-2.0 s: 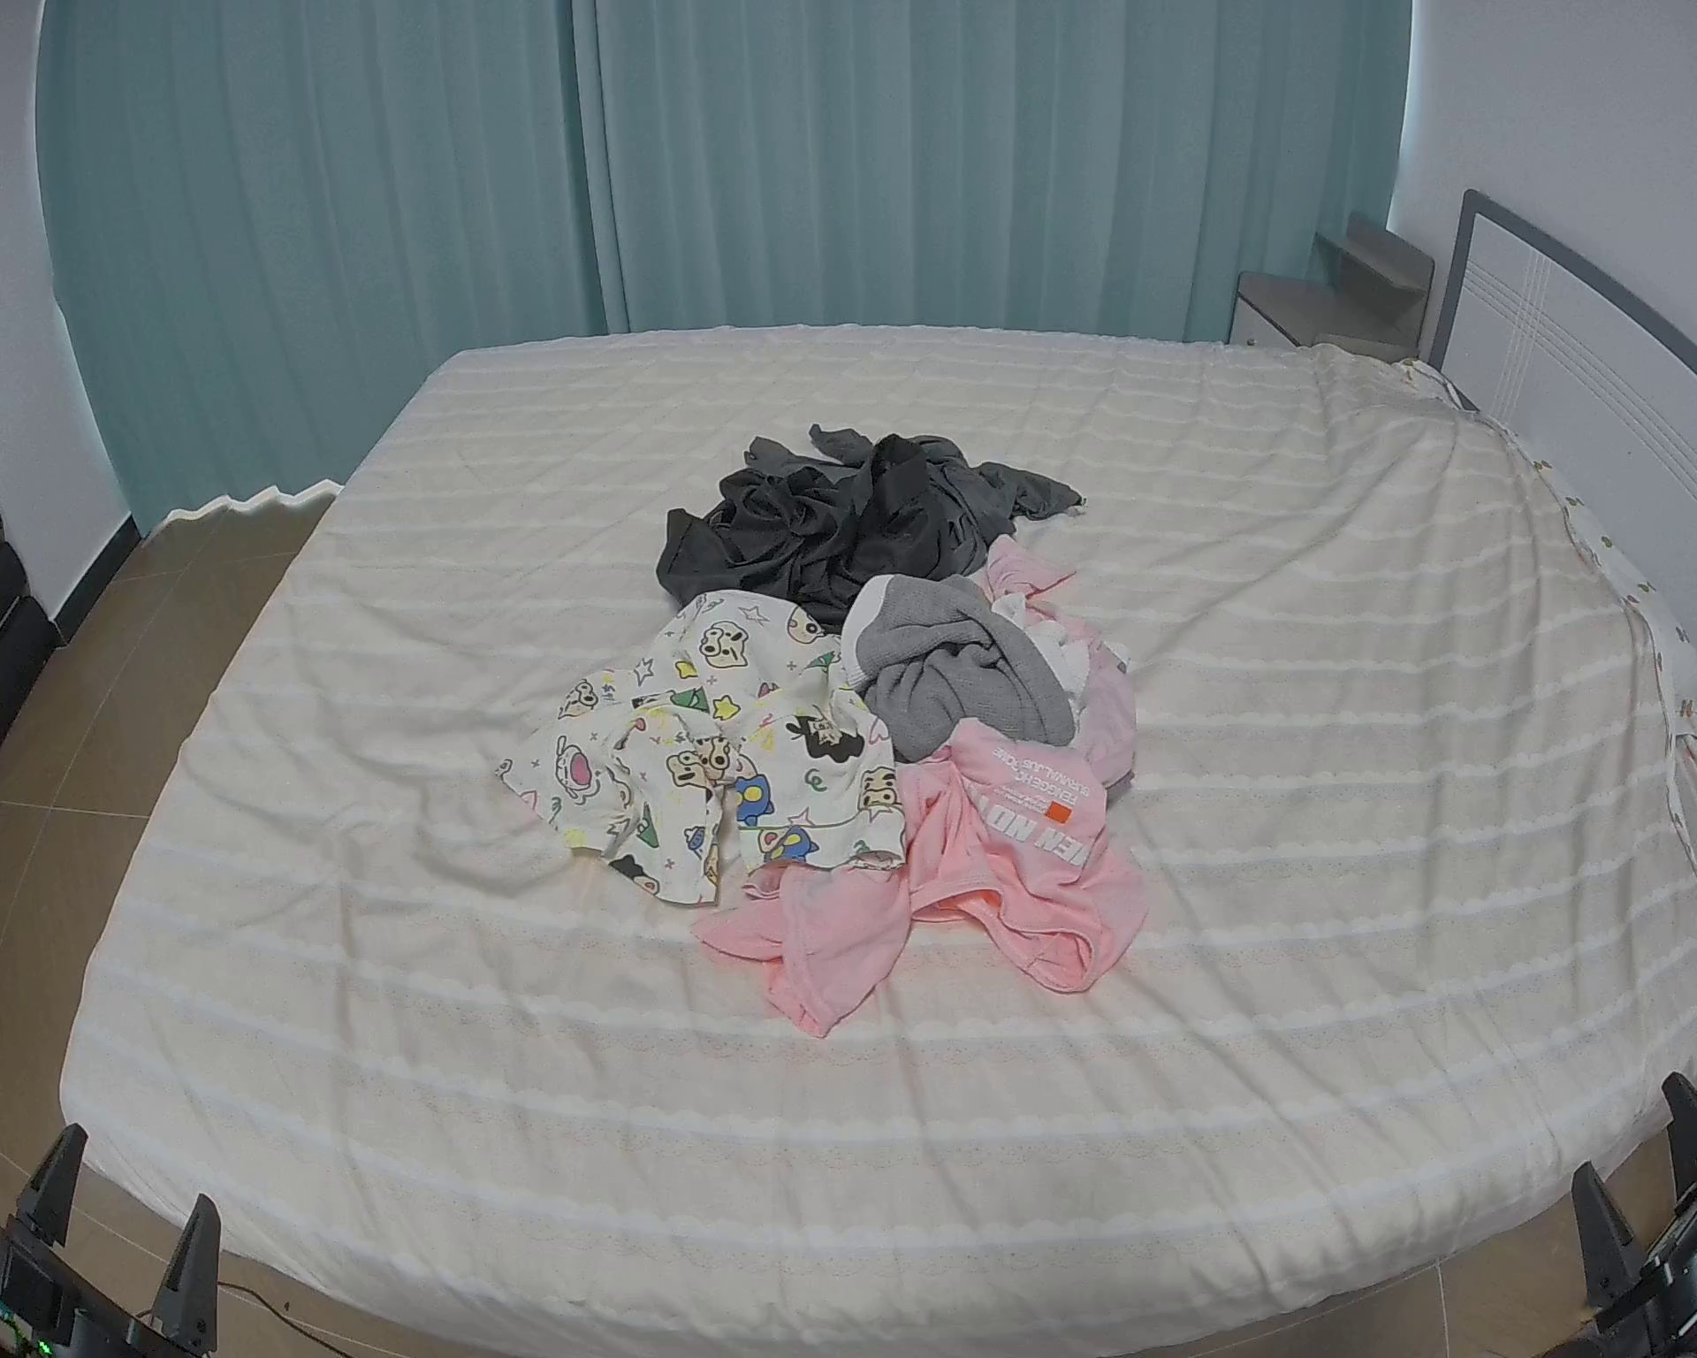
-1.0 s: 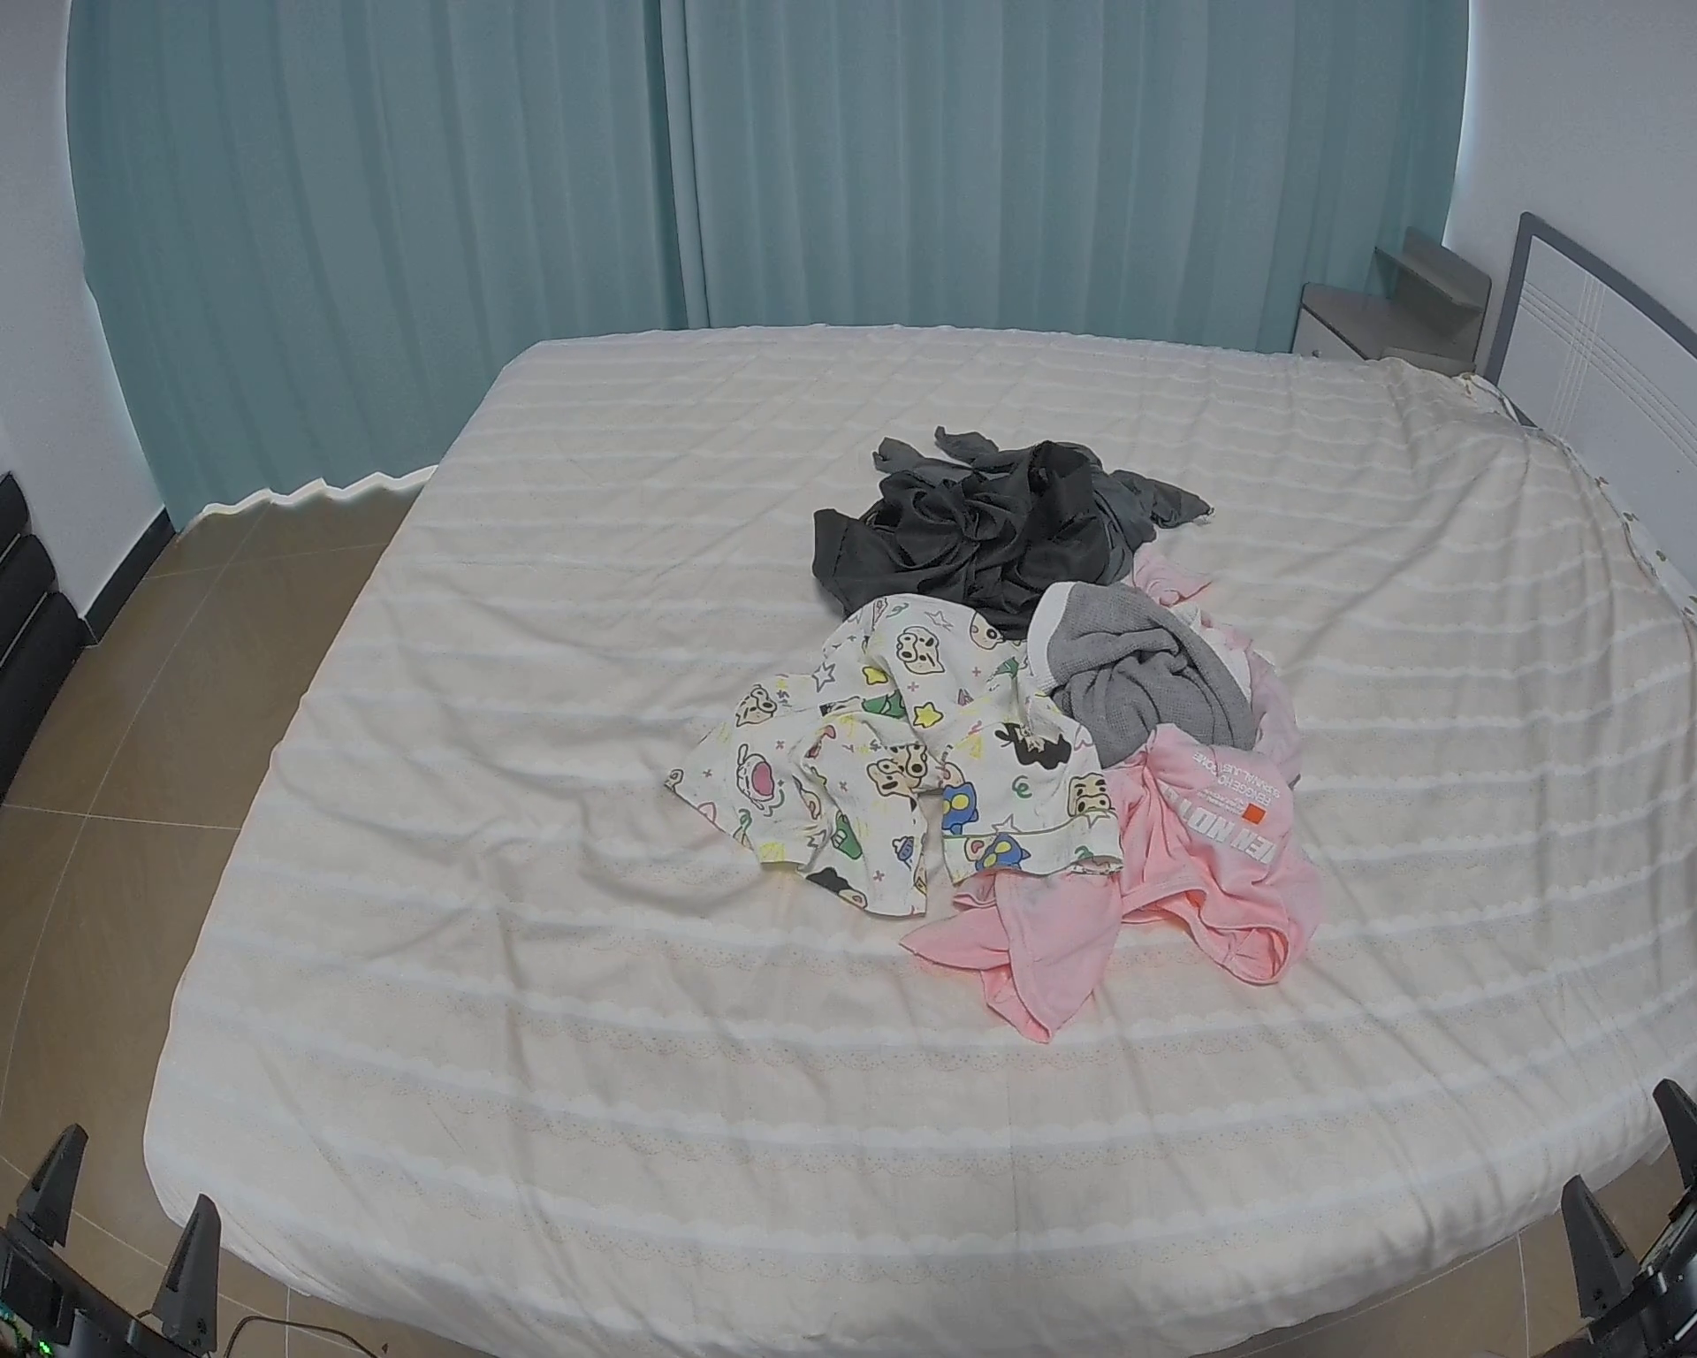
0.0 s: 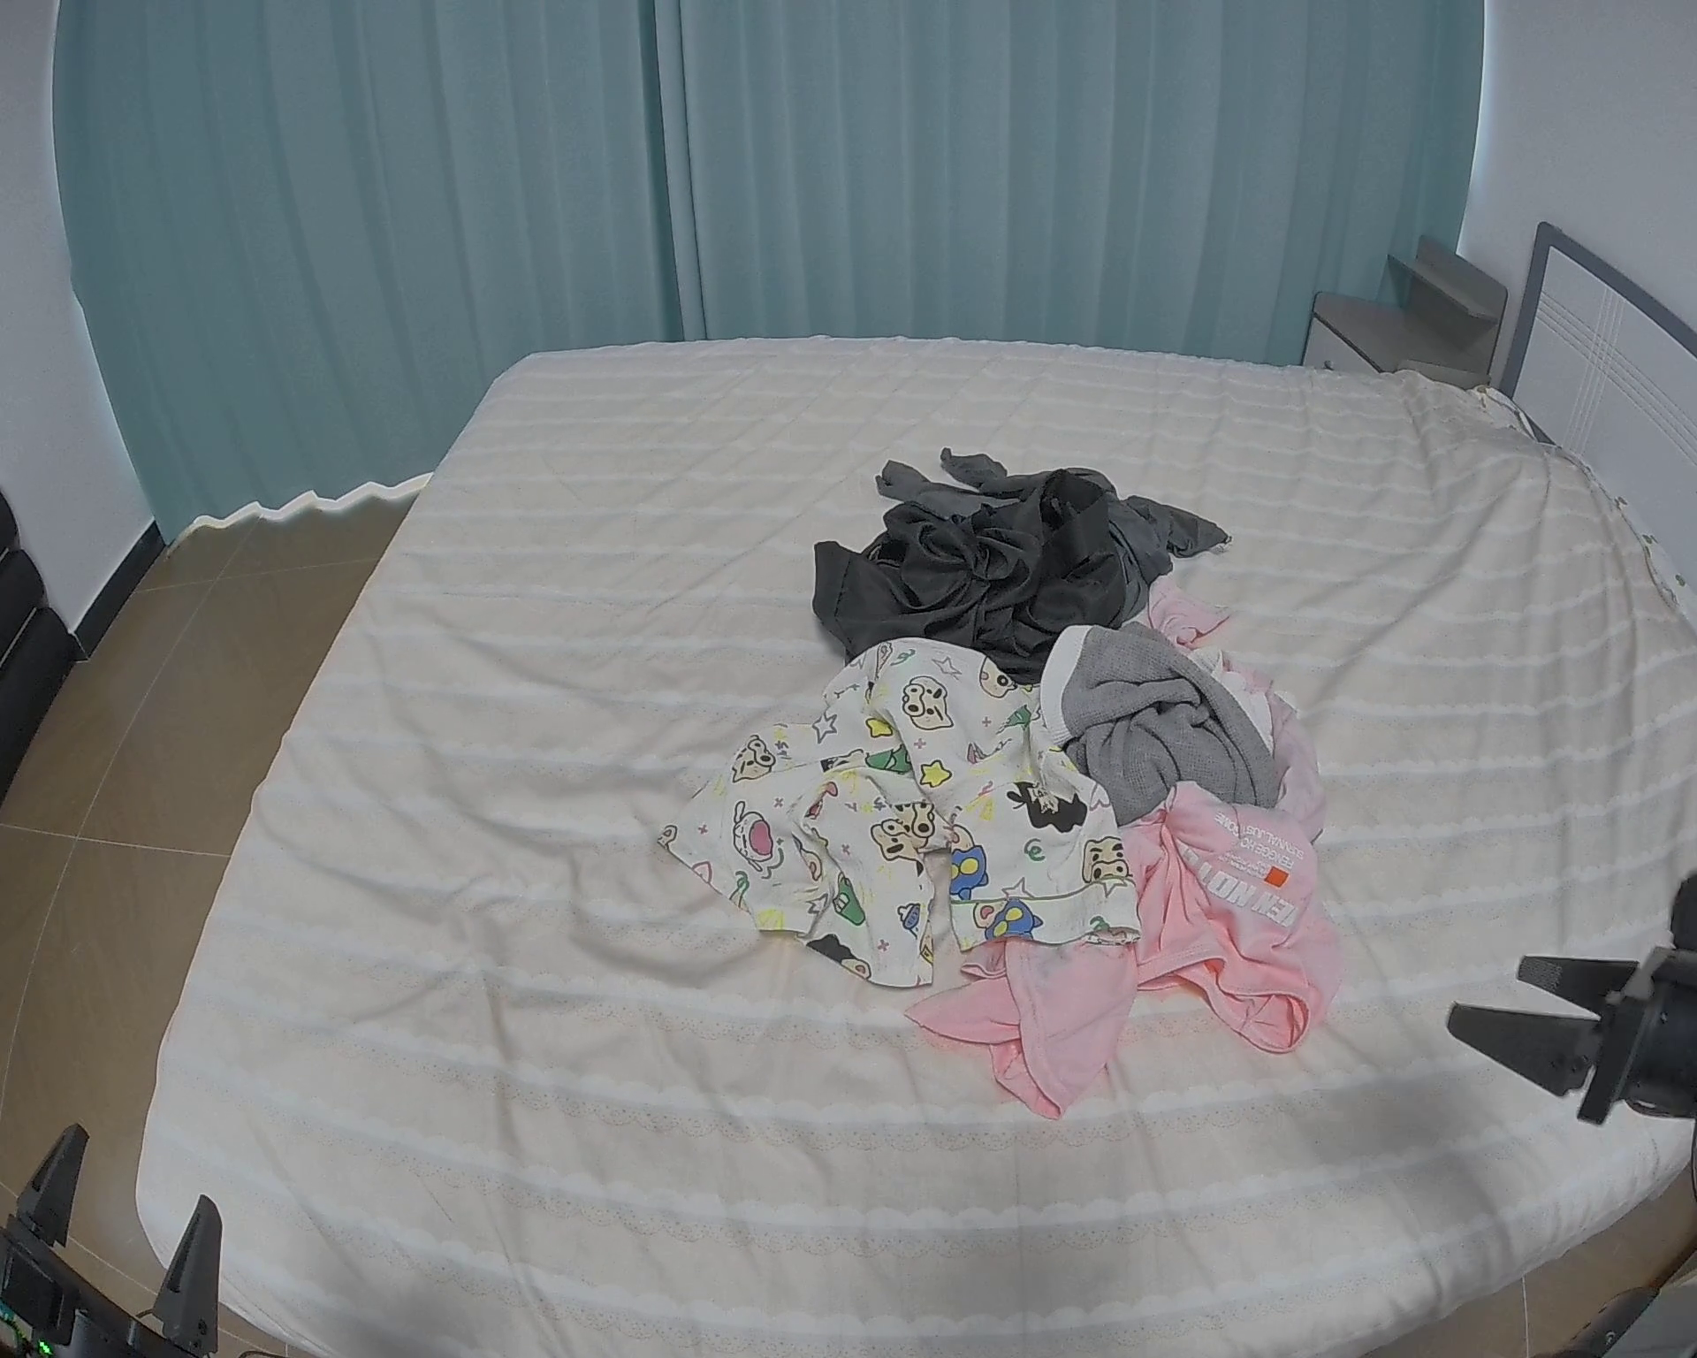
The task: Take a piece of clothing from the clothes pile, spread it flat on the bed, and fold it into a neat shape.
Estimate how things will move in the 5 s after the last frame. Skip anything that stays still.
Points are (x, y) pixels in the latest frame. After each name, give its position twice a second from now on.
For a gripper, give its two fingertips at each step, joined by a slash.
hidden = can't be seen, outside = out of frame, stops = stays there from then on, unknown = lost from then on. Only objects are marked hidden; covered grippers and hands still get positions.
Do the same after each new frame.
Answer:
white cartoon-print shirt: (909, 809) (909, 809) (909, 809) (909, 809) (910, 808) (914, 806) (918, 803) (938, 788) (935, 755) (861, 718) (761, 681)
robot's left gripper: (81, 1139)/(202, 1209) (81, 1139)/(202, 1209) (82, 1139)/(202, 1209) (82, 1140)/(201, 1208) (82, 1140)/(201, 1208) (83, 1140)/(201, 1208) (81, 1139)/(202, 1209) (61, 1119)/(179, 1196) (112, 986)/(213, 1154) (463, 1154)/(553, 1343) (596, 1109)/(706, 1267)
robot's right gripper: (1442, 982)/(1510, 945) (1156, 813)/(1257, 847) (1011, 769)/(1110, 815) (1036, 768)/(1133, 813) (982, 783)/(1083, 812) (1015, 794)/(1020, 795) (1042, 754)/(1047, 756) (1098, 635)/(1103, 638) (1053, 522)/(1058, 526) (851, 284)/(858, 291) (696, 232)/(706, 242)

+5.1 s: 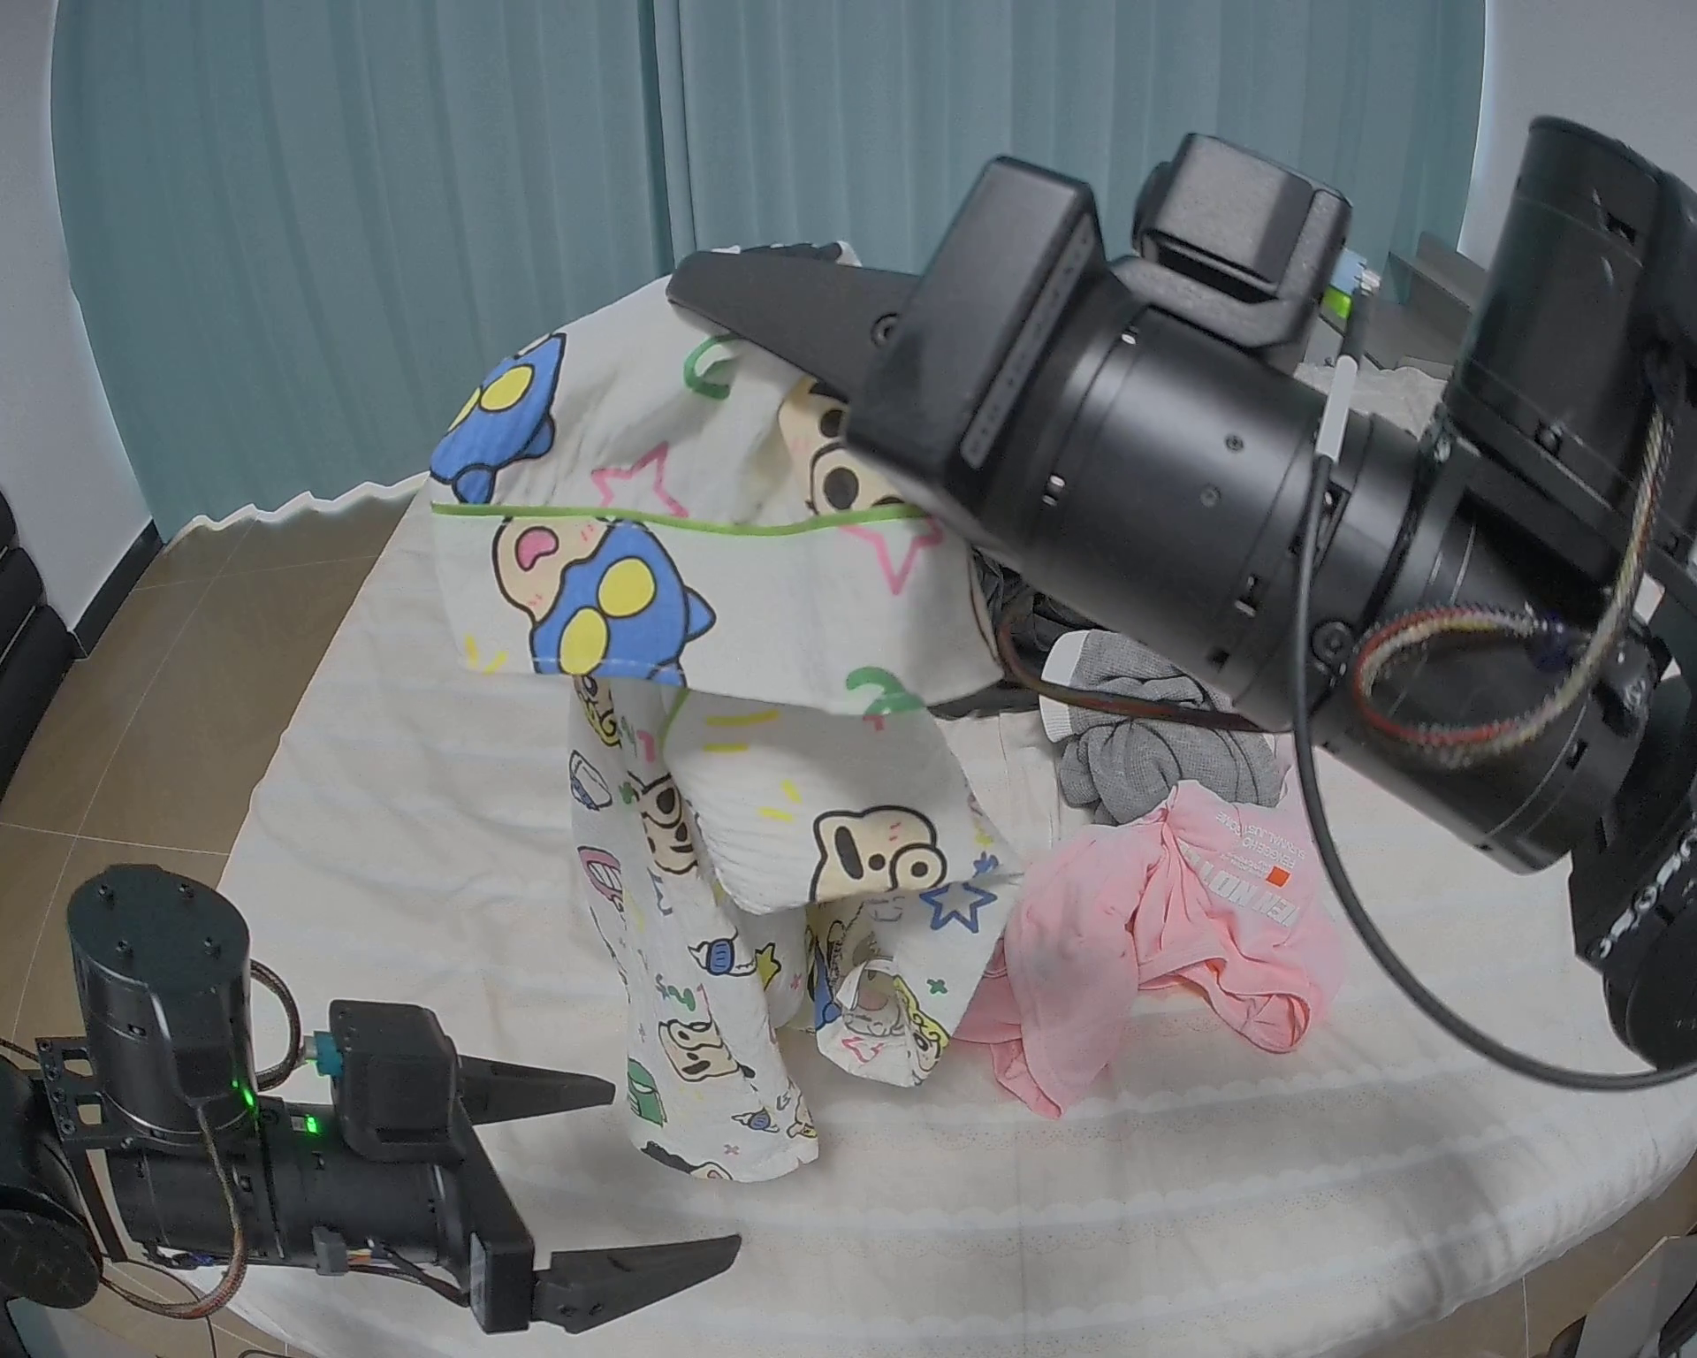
white cartoon-print shirt: (740, 674) (726, 658) (721, 661) (725, 664) (754, 661) (811, 679) (975, 772) (1012, 820) (1004, 853) stops
robot's left gripper: (605, 1090)/(728, 1238) (622, 1062)/(785, 1164) (646, 1015)/(825, 1086) (604, 1003)/(782, 1058) (567, 995)/(724, 1041) (629, 993)/(637, 995) (557, 814)/(565, 813) (435, 686)/(443, 685) (342, 635)/(349, 634) stops
robot's right gripper: (687, 225)/(697, 234) (679, 200)/(689, 210) (663, 222)/(673, 231) (678, 216)/(688, 226) (713, 219)/(723, 228) (828, 277)/(835, 285) (1181, 384)/(1183, 391) (1469, 476)/(1467, 479) (1614, 556)/(1608, 555) (1593, 596)/(1587, 595) (1602, 591)/(1595, 590)

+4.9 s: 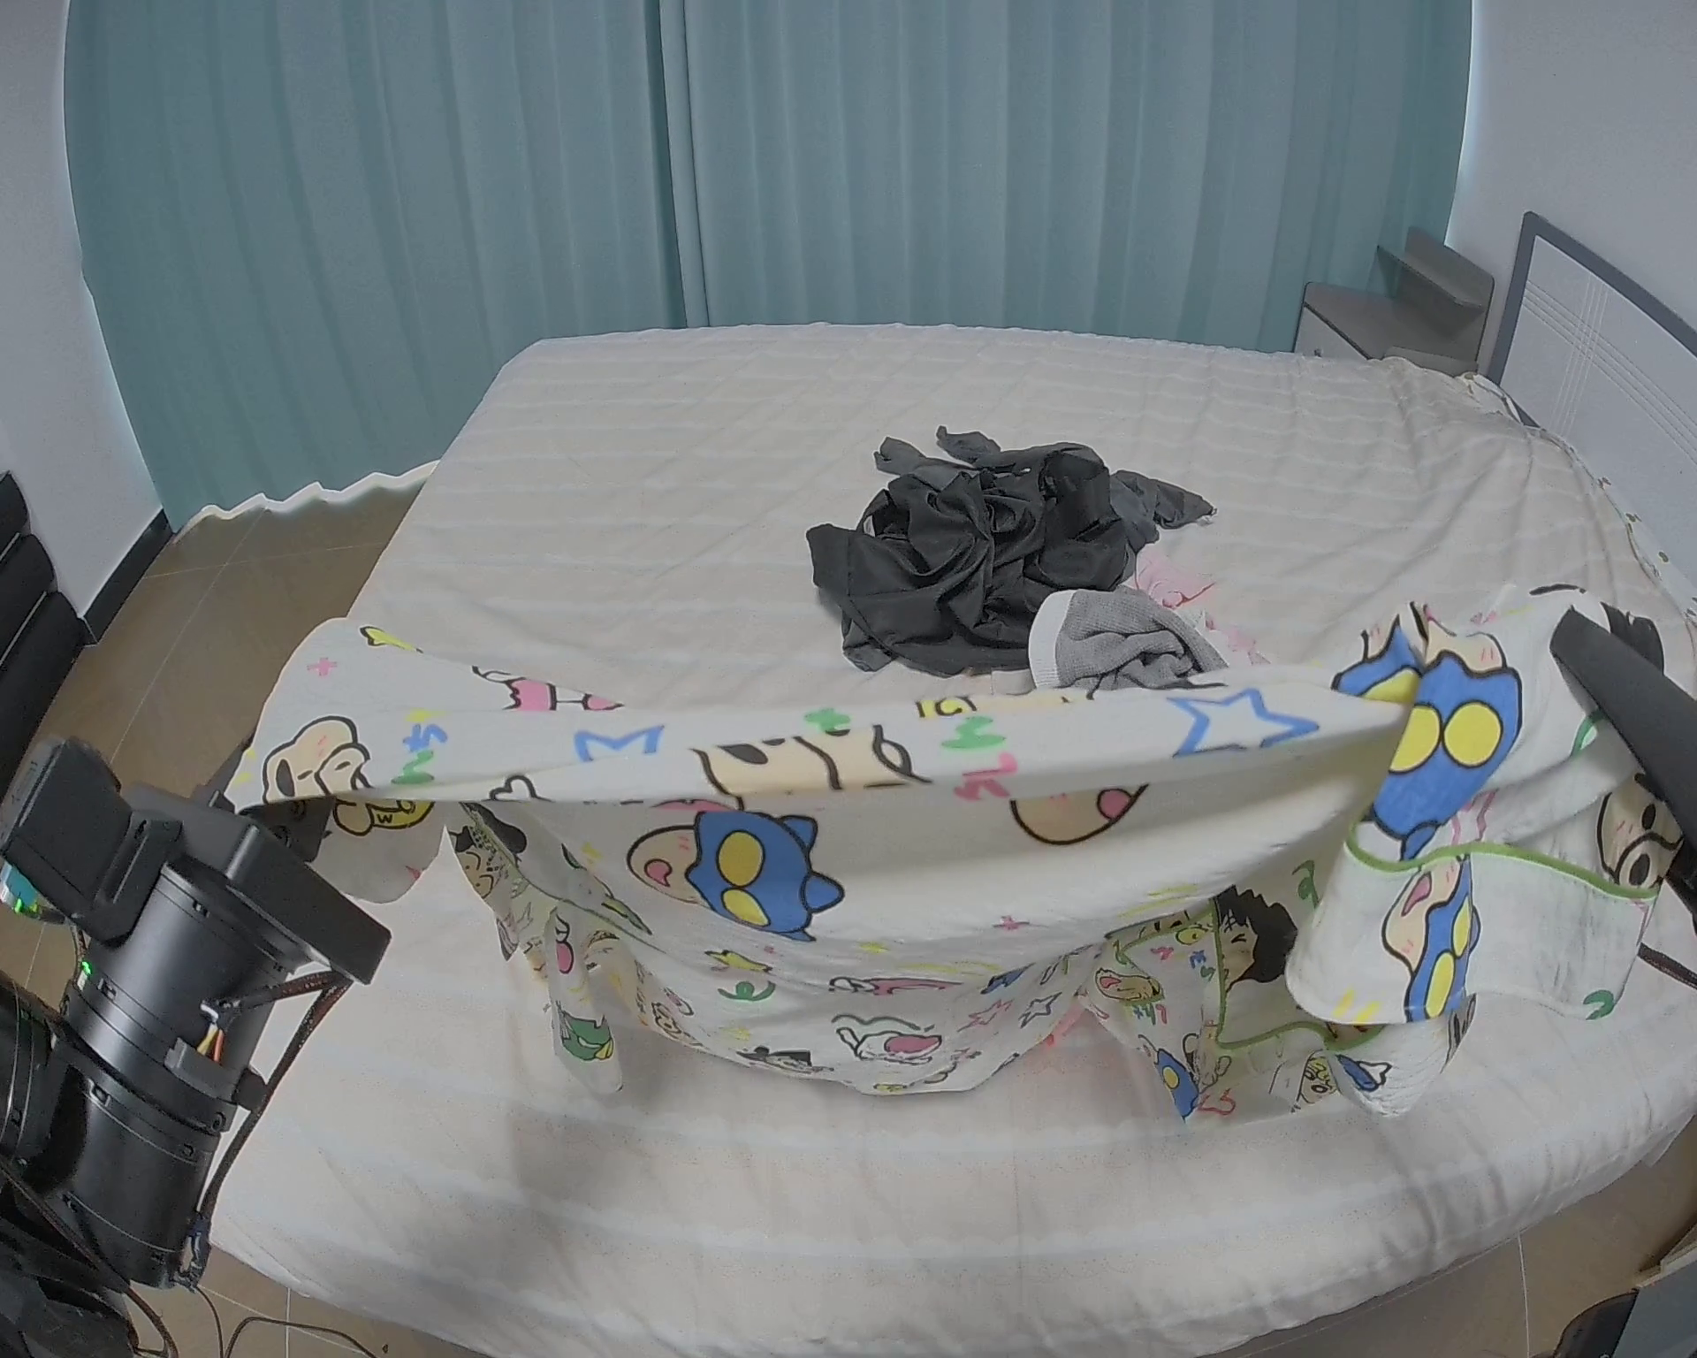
white cartoon-print shirt: (994, 849) (997, 889) (997, 875) (1001, 883) (1002, 885) (1003, 885) (1006, 889) (1009, 891) (1012, 889) (1016, 877) (1031, 897)
robot's left gripper: (334, 642)/(341, 641) (334, 647)/(341, 646) (336, 650)/(343, 649) (340, 652)/(347, 652) (343, 661)/(350, 660) (346, 666)/(353, 665) (348, 668)/(354, 668) (349, 675)/(356, 674) (359, 695)/(367, 695) stops
robot's right gripper: (1599, 592)/(1593, 590) (1611, 585)/(1605, 584) (1618, 581)/(1612, 580) (1622, 578)/(1615, 577) (1620, 581)/(1613, 580) (1620, 582)/(1613, 580) (1619, 584)/(1612, 583) (1618, 585)/(1612, 584) (1619, 584)/(1612, 583) (1617, 585)/(1611, 584) (1647, 576)/(1640, 575)

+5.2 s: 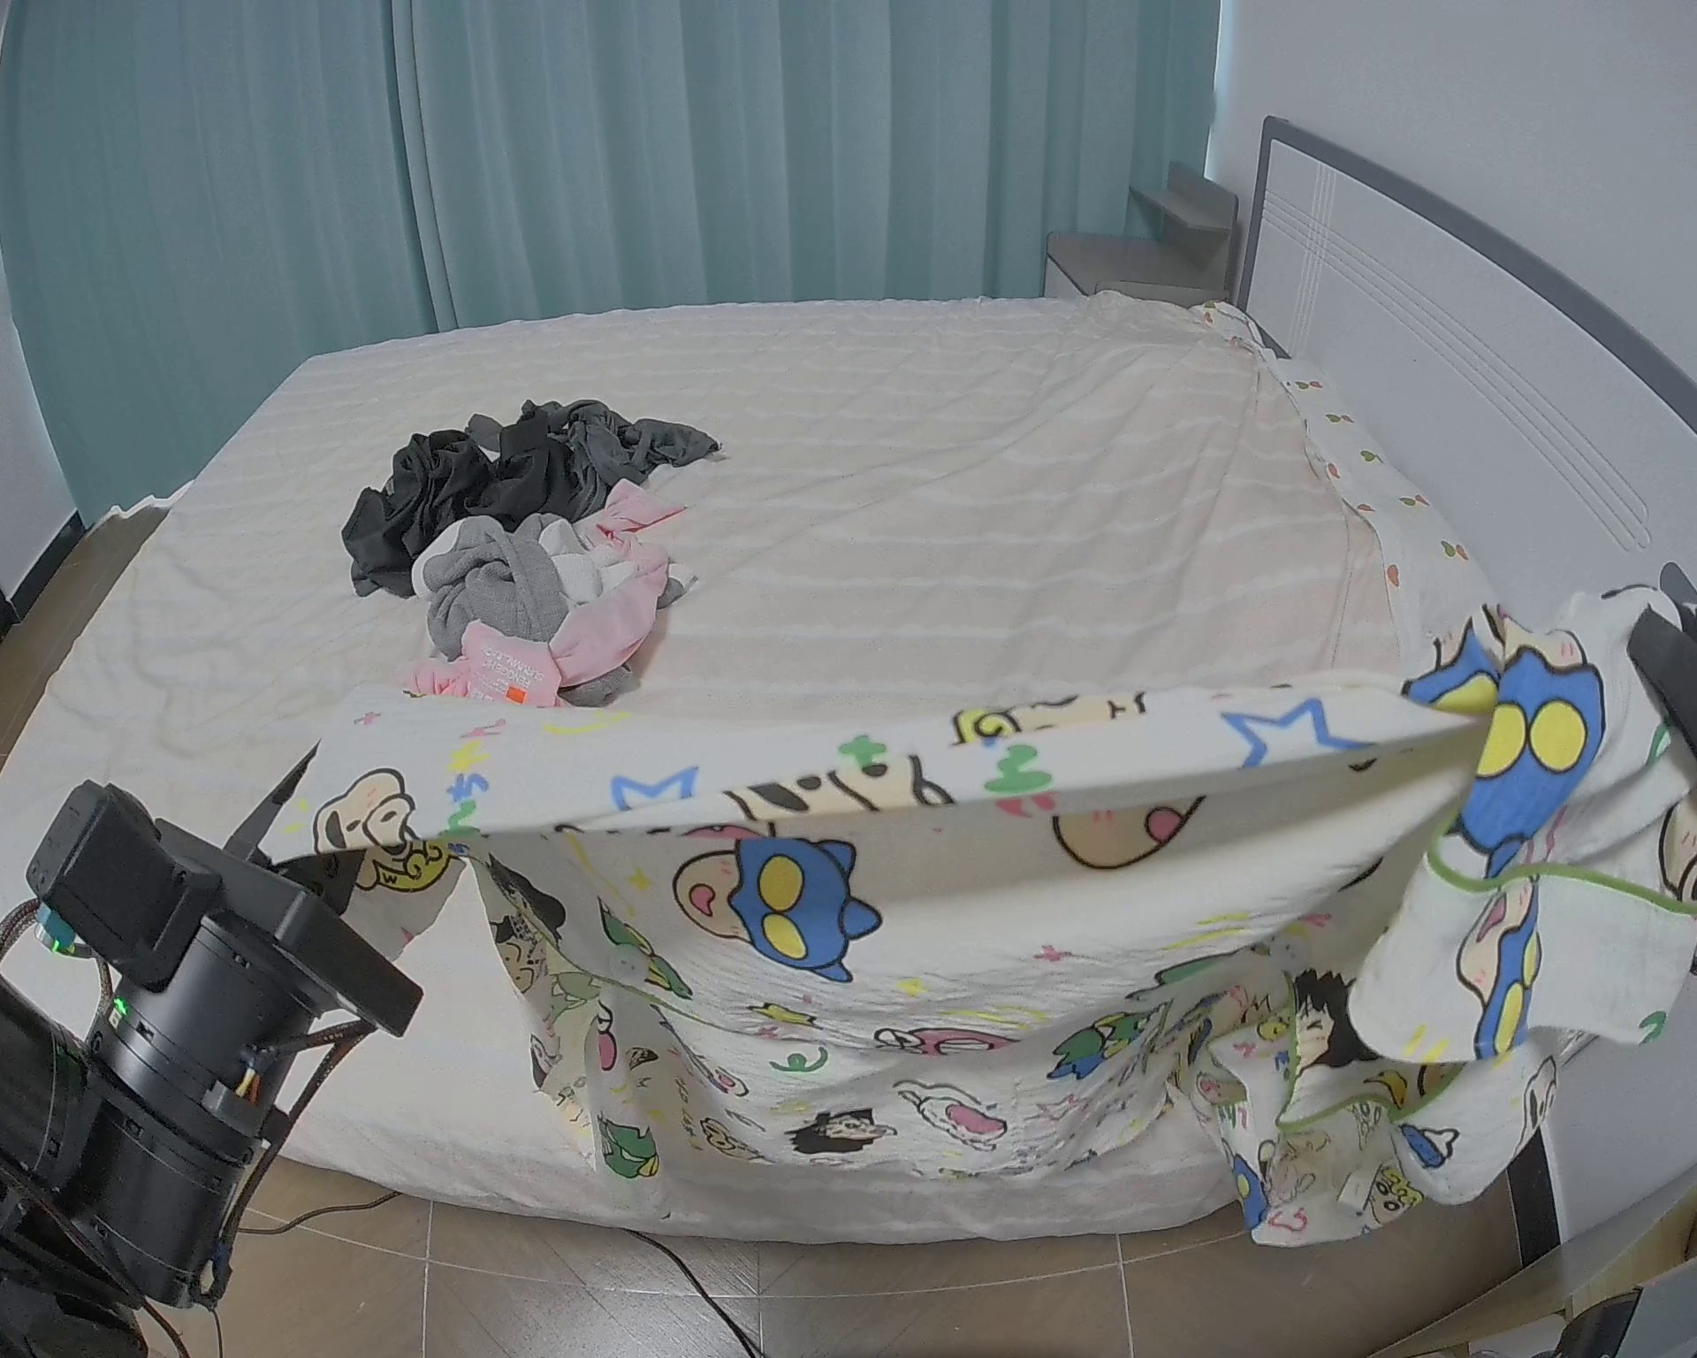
white cartoon-print shirt: (1039, 912) (1055, 955) (1033, 953) (1013, 928) (997, 955) (982, 978) (967, 1000) (955, 1018) stops
robot's left gripper: (363, 706)/(370, 707) (415, 782)/(422, 784) (464, 792)/(471, 792) (529, 757)/(536, 757) (570, 779)/(577, 779) (615, 778)/(622, 777) (646, 789)/(652, 788) (598, 766)/(708, 751) (566, 754)/(679, 725) (489, 737)/(595, 702) (460, 782)/(566, 736)
robot's right gripper: (1676, 598)/(1668, 596) (1592, 648)/(1586, 645) (1437, 642)/(1436, 642) (1369, 624)/(1371, 625) (1331, 650)/(1333, 651) (1281, 666)/(1284, 668) (1208, 697)/(1212, 699) (1166, 695)/(1207, 717) (1215, 610)/(1250, 694) (1287, 586)/(1306, 684) (1268, 600)/(1285, 707)

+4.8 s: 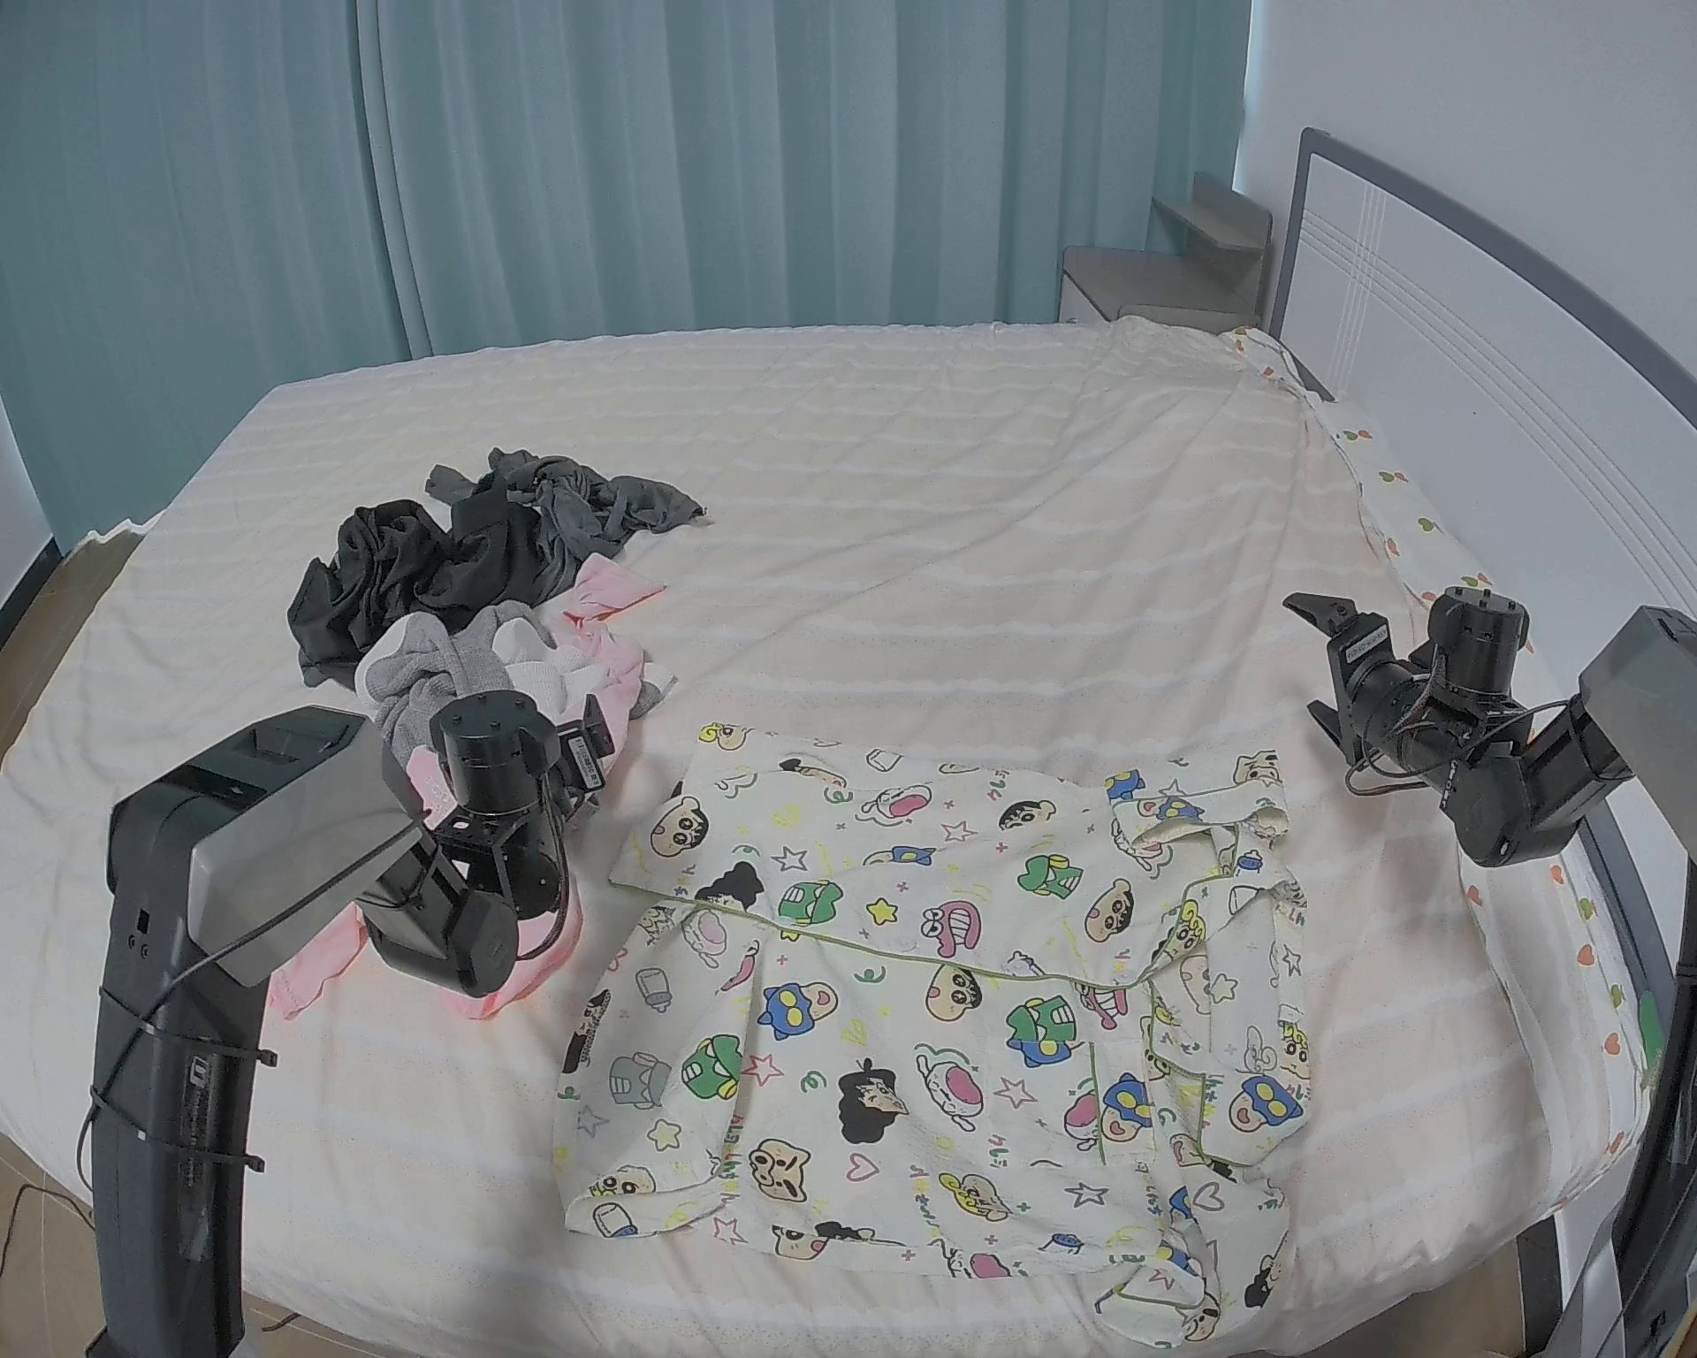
robot's left gripper: (469, 740)/(574, 702) (464, 858)/(553, 775) (460, 853)/(531, 748) (456, 846)/(525, 740) (454, 844)/(524, 738) (454, 842)/(523, 735) (463, 851)/(533, 746) (576, 1026)/(662, 936) (656, 1124)/(747, 1041) (665, 1119)/(752, 1033) (686, 1087)/(728, 1048)
robot's right gripper: (1291, 593)/(1311, 693) (1174, 631)/(1196, 747) (1073, 771)/(1130, 870) (1116, 761)/(1184, 843) (1117, 616)/(1185, 691) (1156, 532)/(1224, 604) (1172, 609)/(1245, 692) (1289, 724)/(1352, 819) (1325, 712)/(1376, 811) (1317, 709)/(1366, 806) (1323, 693)/(1369, 792)

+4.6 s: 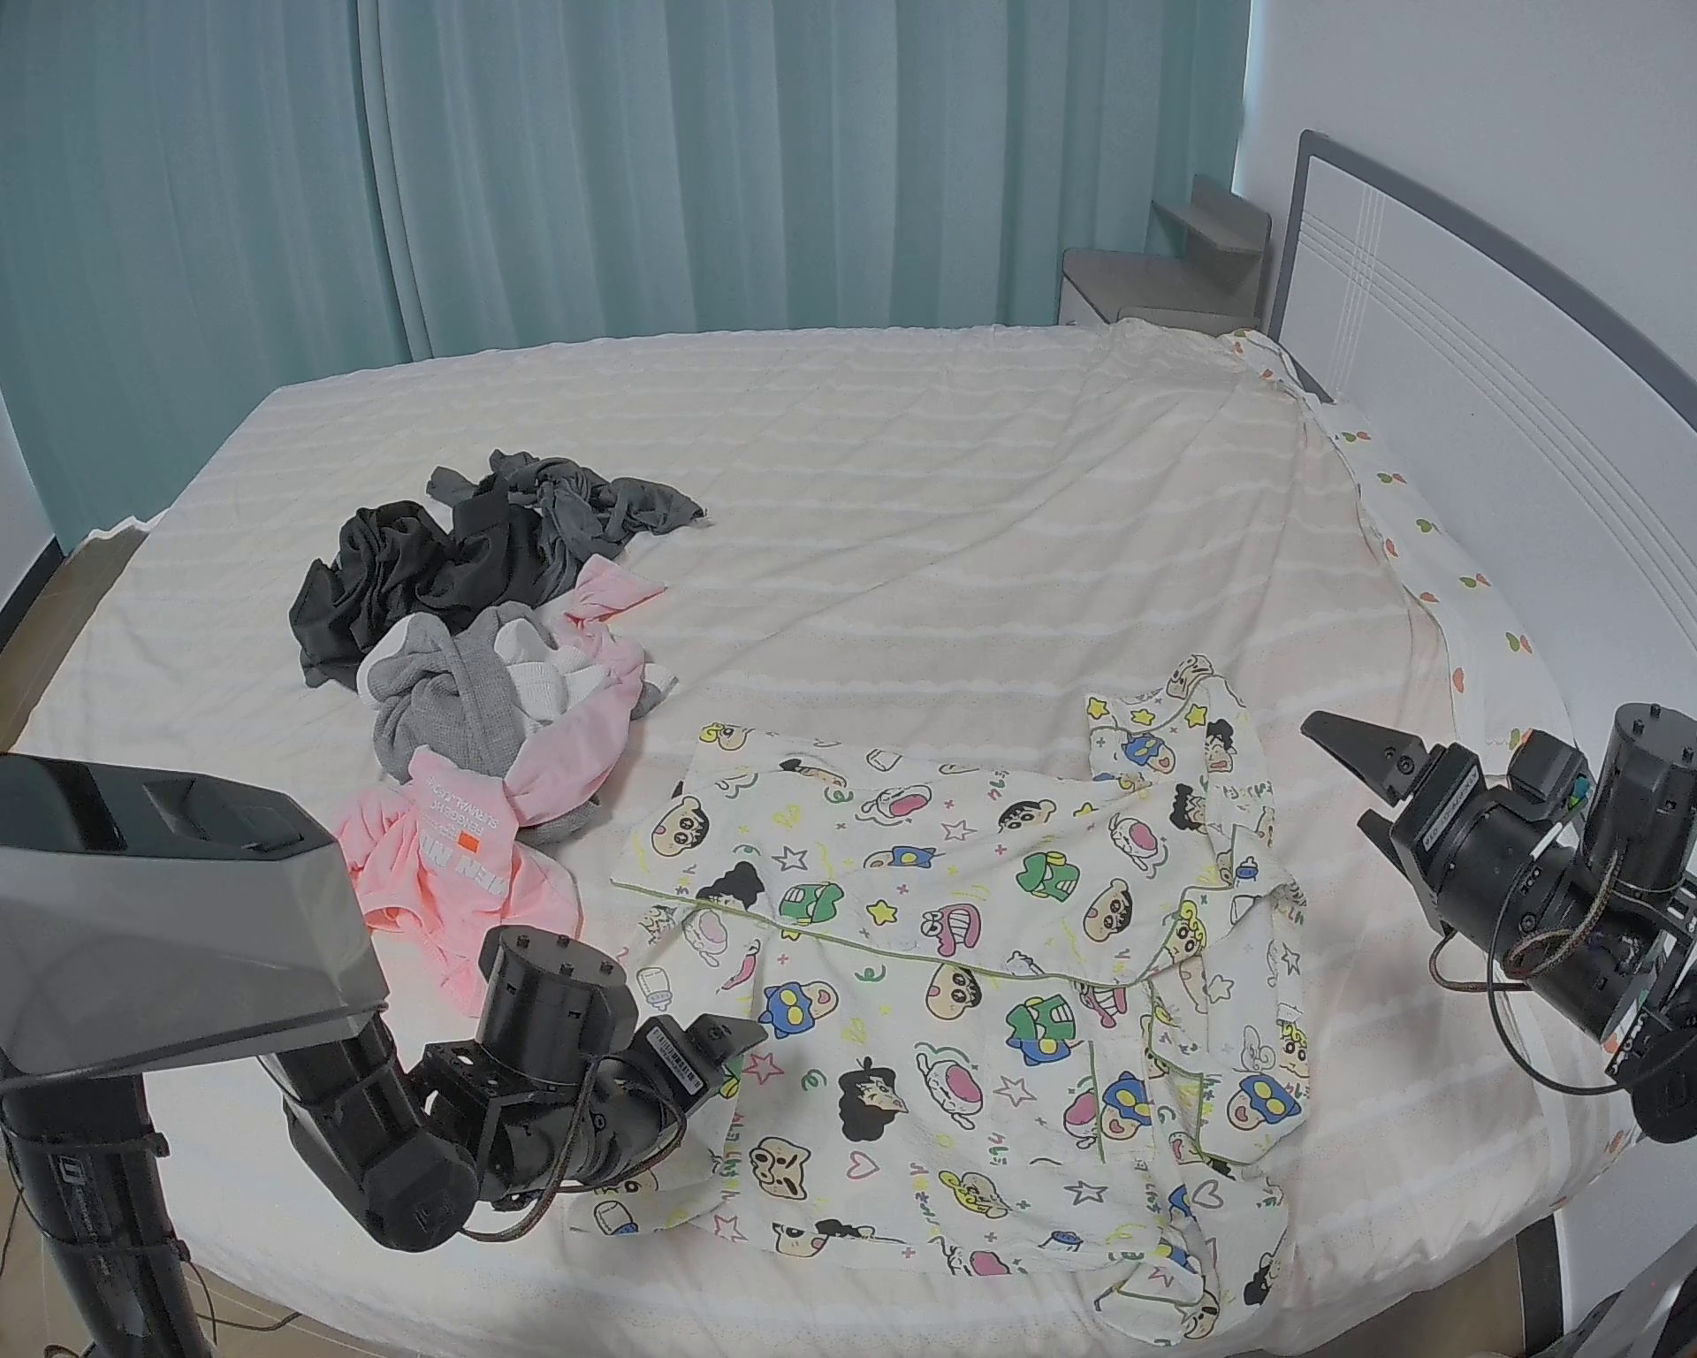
robot's left gripper: (666, 1113)/(753, 1026) (698, 1078)/(713, 1065) (672, 1014)/(677, 1011) (608, 943)/(612, 940) (587, 950)/(591, 947) (558, 907)/(562, 904) (552, 930)/(570, 919) (489, 945)/(588, 893) (513, 1101)/(625, 1106) (562, 1169)/(674, 1178) (555, 1175)/(669, 1187)

